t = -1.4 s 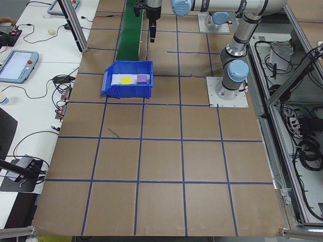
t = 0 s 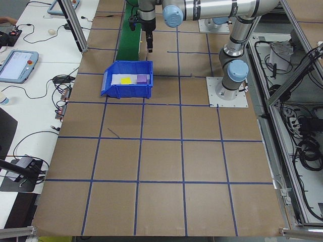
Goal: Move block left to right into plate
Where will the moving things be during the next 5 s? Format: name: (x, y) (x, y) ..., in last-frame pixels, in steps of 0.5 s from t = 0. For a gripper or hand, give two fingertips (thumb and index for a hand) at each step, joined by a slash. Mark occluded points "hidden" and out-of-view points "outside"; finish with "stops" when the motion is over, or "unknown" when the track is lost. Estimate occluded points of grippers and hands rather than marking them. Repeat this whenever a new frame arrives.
purple block: (142, 80) (142, 80) (142, 80) (142, 80) (140, 78) (134, 68) (128, 57) (125, 51) stops
right gripper: (150, 52)/(150, 49) (147, 64)/(147, 61) (143, 75)/(143, 72) (140, 84)/(140, 80) (139, 82)/(139, 78) (134, 71)/(134, 67) (128, 60)/(128, 57) (125, 53)/(125, 50) (126, 52)/(126, 48) (126, 50)/(126, 47) (127, 55)/(127, 51)
human hand: (12, 25)/(15, 26) outside outside outside outside outside outside outside outside outside (14, 22)/(18, 20)

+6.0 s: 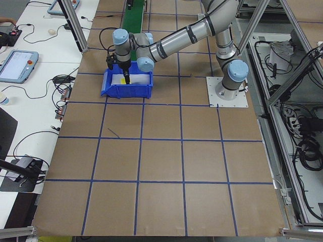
yellow block: (126, 81) (126, 81) (125, 78) (124, 75) (124, 72) (125, 62) (128, 51) (129, 54) (129, 51) (130, 48) (130, 45)
right gripper: (128, 84)/(128, 81) (128, 84)/(128, 81) (127, 81)/(127, 78) (126, 78)/(126, 74) (125, 74)/(125, 71) (126, 64)/(126, 61) (128, 52)/(128, 49) (129, 54)/(129, 51) (136, 46)/(136, 43) (145, 37)/(145, 34) (148, 39)/(148, 36)
left gripper: (129, 10)/(130, 7) (130, 12)/(130, 9) (130, 13)/(130, 11) (130, 15)/(130, 12) (130, 16)/(130, 13) (130, 17)/(130, 14) (130, 18)/(130, 15) (131, 18)/(131, 15) (131, 19)/(131, 16) (131, 19)/(131, 16) outside

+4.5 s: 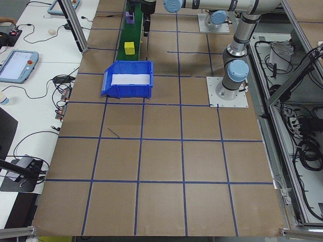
yellow block: (130, 48) (130, 45) (130, 42) (131, 39) (131, 36) (131, 34) (132, 31) (132, 28) (133, 25) (133, 23) (133, 20)
right gripper: (146, 36)/(146, 33) (149, 39)/(149, 36) (151, 42)/(151, 39) (152, 43)/(152, 40) (152, 43)/(152, 40) (152, 43)/(152, 40) (152, 43)/(152, 40) (153, 43)/(153, 40) stops

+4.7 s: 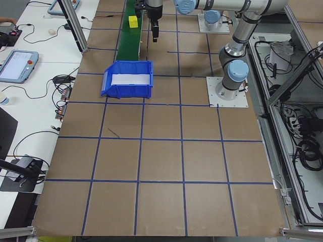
yellow block: (133, 22) (133, 19) (134, 17) (134, 14) (135, 12) (135, 8) (135, 3) hidden hidden hidden hidden

